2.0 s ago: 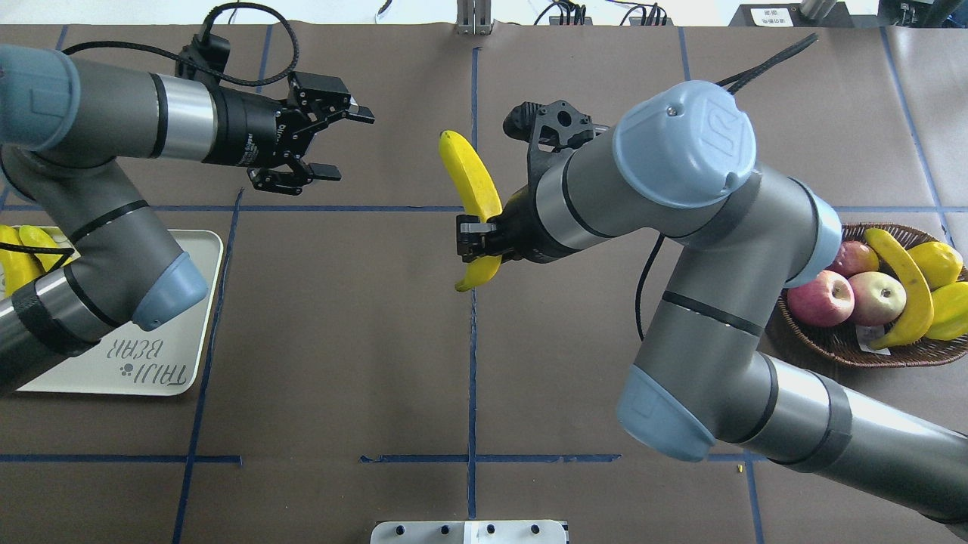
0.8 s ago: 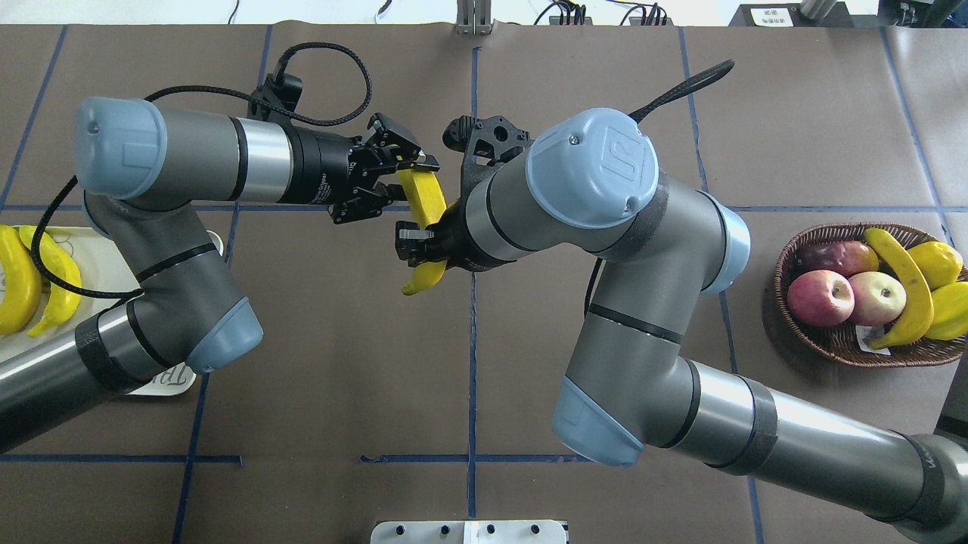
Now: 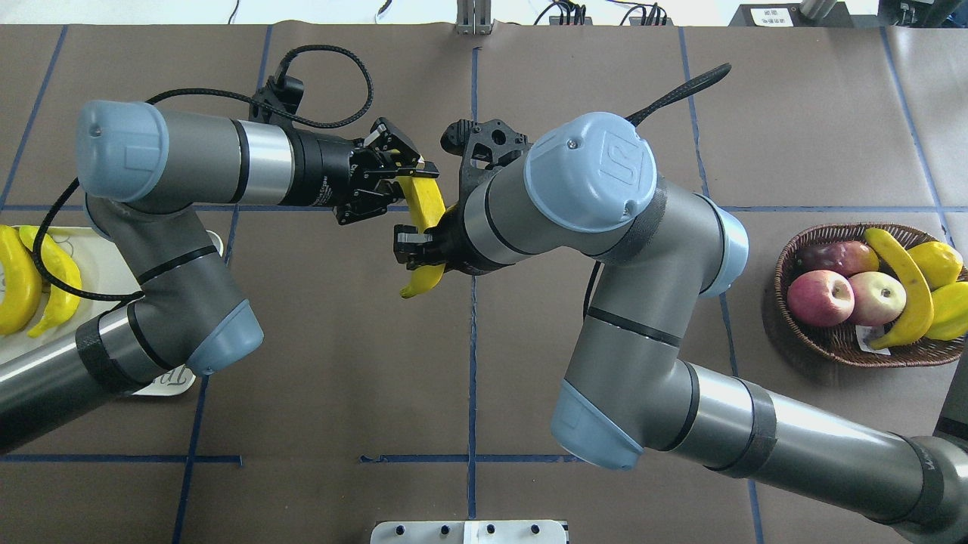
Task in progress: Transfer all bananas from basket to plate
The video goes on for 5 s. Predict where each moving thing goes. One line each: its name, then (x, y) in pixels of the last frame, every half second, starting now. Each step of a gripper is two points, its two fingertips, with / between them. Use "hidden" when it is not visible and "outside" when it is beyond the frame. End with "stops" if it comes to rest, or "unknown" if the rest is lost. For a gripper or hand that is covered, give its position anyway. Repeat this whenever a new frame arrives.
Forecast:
smooth yellow banana: (425, 222) (422, 222) (379, 224) (286, 240) (175, 271) (113, 292) (81, 292) (90, 287) (101, 283) stops
robot's left gripper: (422, 191)/(434, 173) (416, 189)/(427, 170) (384, 197)/(395, 179) (285, 188)/(296, 172) (163, 238)/(175, 224) (95, 269)/(110, 257) (69, 265)/(85, 254) (65, 257)/(84, 244) (42, 257)/(90, 226) (73, 225)/(119, 196) (122, 231)/(167, 206)
robot's right gripper: (411, 262)/(438, 265) (401, 258)/(448, 263) (425, 242)/(492, 251) (535, 233)/(596, 241) (658, 215)/(714, 217) (718, 222)/(771, 218) (720, 223)/(773, 218) (719, 222)/(771, 218) (725, 221)/(778, 217) (793, 235)/(845, 228) (887, 274)/(938, 257)

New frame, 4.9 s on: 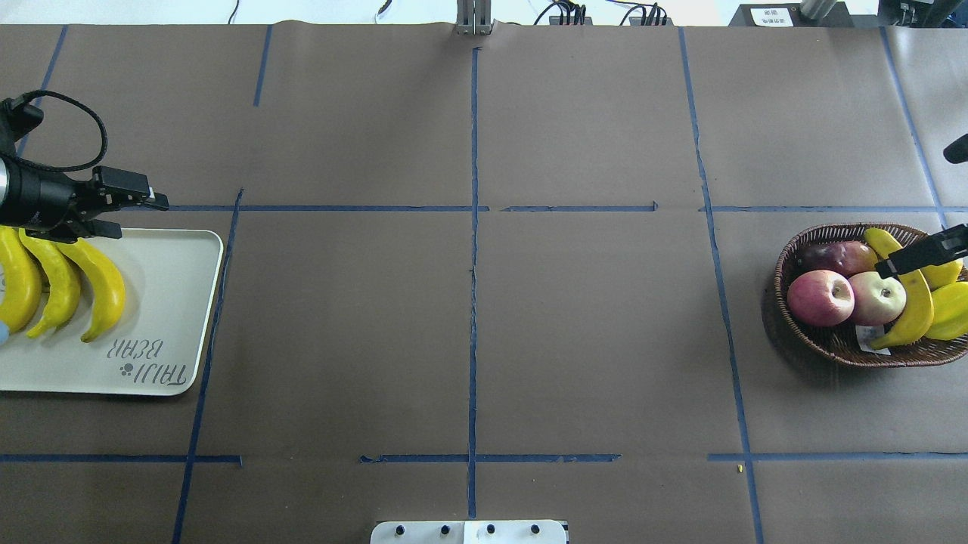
robot's left gripper: (119, 230)/(163, 205) (129, 233)/(173, 209) (129, 234)/(174, 210) (130, 237)/(174, 213) (130, 239)/(174, 215) (132, 241)/(177, 217) stops
robot's right gripper: (876, 271)/(927, 254) (929, 288)/outside (901, 289)/(956, 263) (906, 287)/(953, 253) (896, 253)/(943, 219) (902, 252)/(951, 219) (885, 264)/(933, 233) (886, 272)/(934, 241) (890, 280)/(930, 254) (892, 280)/(927, 256) (898, 272)/(915, 260)

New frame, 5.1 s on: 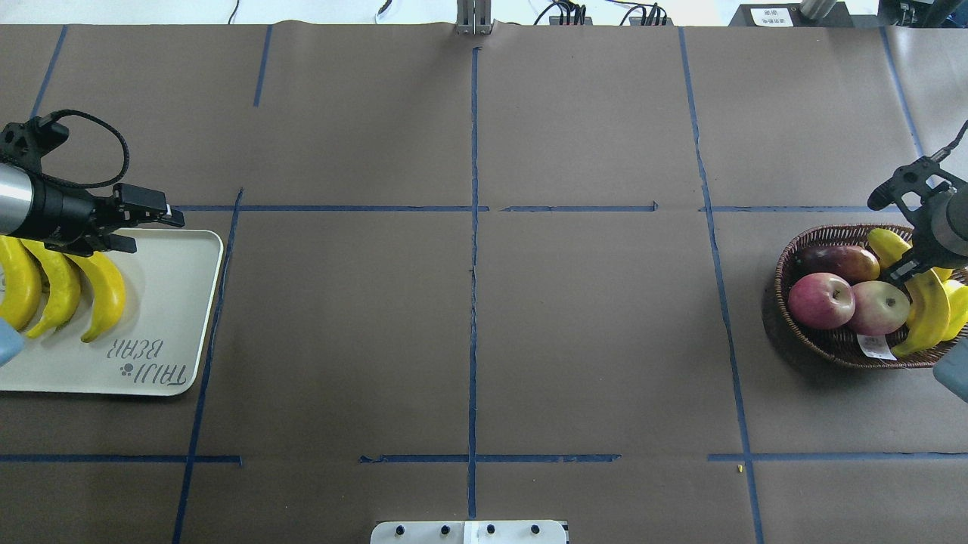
yellow banana with long stem: (921, 292) (910, 284) (810, 267) (696, 250) (593, 254) (511, 275) (462, 290) (441, 287) stops
robot's left gripper: (136, 246)/(181, 222) (137, 244)/(182, 221) (175, 227)/(219, 204) (267, 210)/(310, 191) (327, 207)/(370, 190) (378, 199)/(420, 173) (396, 200)/(435, 167) (398, 199)/(437, 166) (399, 202)/(438, 169) (401, 211)/(440, 180) (412, 219)/(450, 189)
robot's right gripper: (898, 272)/(915, 260) (889, 265)/(907, 253) (797, 238)/(816, 228) (676, 215)/(695, 209) (576, 231)/(593, 225) (488, 251)/(507, 247) (454, 269)/(473, 267) (436, 265)/(456, 265) (429, 256)/(450, 255) stops

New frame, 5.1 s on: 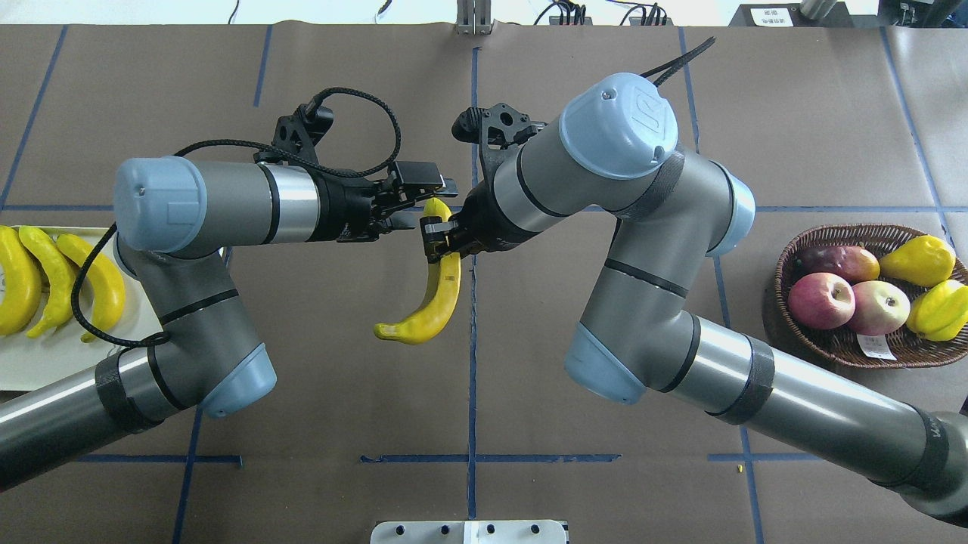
robot's left gripper: (414, 220)/(452, 191) (418, 226)/(458, 199) (410, 212)/(448, 186) (420, 209)/(457, 184) (426, 216)/(459, 193) (429, 223)/(458, 205) (435, 225)/(457, 211) (436, 225)/(458, 211) (438, 224)/(457, 212) (440, 230)/(457, 219) (438, 232)/(455, 222)
robot's right gripper: (431, 255)/(451, 254) (430, 256)/(450, 254) (429, 256)/(450, 255) (429, 256)/(449, 255) (428, 256)/(449, 254) (427, 255)/(448, 253) (427, 254)/(448, 253) (427, 254)/(447, 253) (427, 254)/(448, 252) (427, 253)/(453, 251) (412, 251)/(472, 247)

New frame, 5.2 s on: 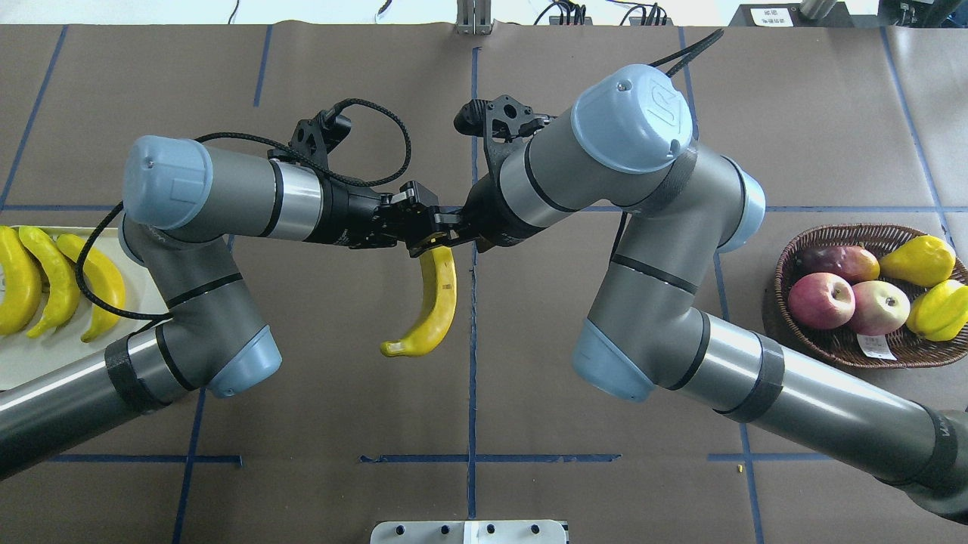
yellow banana with long stem: (434, 295) (377, 281) (292, 251) (213, 234) (165, 244) (127, 251) (142, 259) (156, 253) stops
robot's left gripper: (433, 233)/(450, 223) (392, 237)/(408, 227) (272, 209)/(286, 195) (188, 193)/(199, 176) (127, 206)/(136, 192) (106, 206)/(114, 193) (116, 215)/(125, 201) (103, 233)/(128, 205) (43, 216)/(73, 195) outside/(23, 202) outside
robot's right gripper: (415, 250)/(476, 246) (468, 252)/(527, 250) (537, 240)/(592, 240) (648, 222)/(697, 218) (761, 220)/(805, 208) (804, 218)/(846, 205) (808, 220)/(850, 207) (811, 220)/(854, 207) (840, 212)/(883, 197) (915, 197)/(959, 174) outside

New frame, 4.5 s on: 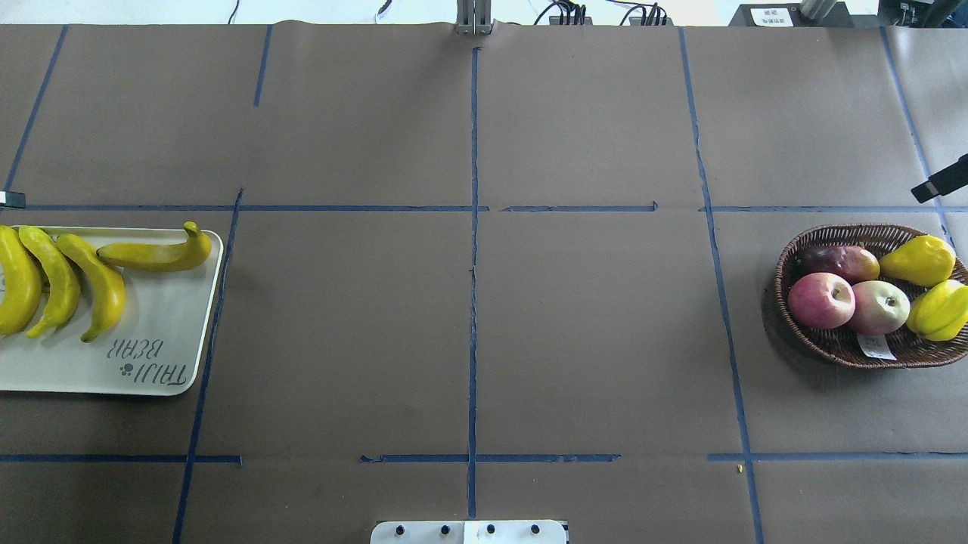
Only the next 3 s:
robot's left gripper: outside/(21, 202) outside outside outside outside outside outside
robot's right gripper: (918, 196)/(962, 173) outside outside outside outside outside outside

